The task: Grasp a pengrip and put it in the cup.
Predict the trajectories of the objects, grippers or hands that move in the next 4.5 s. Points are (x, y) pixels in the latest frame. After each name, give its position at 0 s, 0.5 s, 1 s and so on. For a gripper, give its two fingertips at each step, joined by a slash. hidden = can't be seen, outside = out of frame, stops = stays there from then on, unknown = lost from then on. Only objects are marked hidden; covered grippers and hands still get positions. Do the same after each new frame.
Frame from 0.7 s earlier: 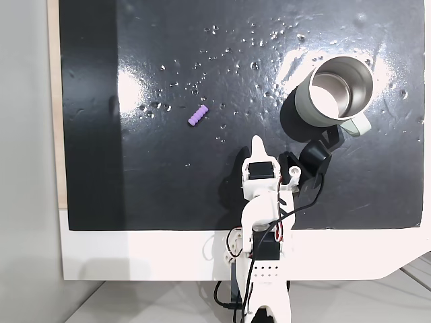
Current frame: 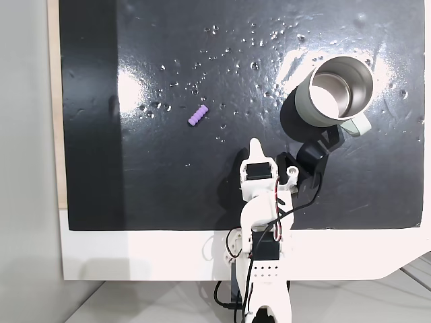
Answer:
gripper: (261, 139)/(261, 139) (248, 139)/(248, 139) (231, 119)/(231, 119) (218, 102)/(217, 100) (220, 107)/(212, 93) (211, 118)/(202, 104) (210, 120)/(209, 119) (214, 121)/(213, 120) (251, 106)/(251, 105) (314, 80)/(314, 79)

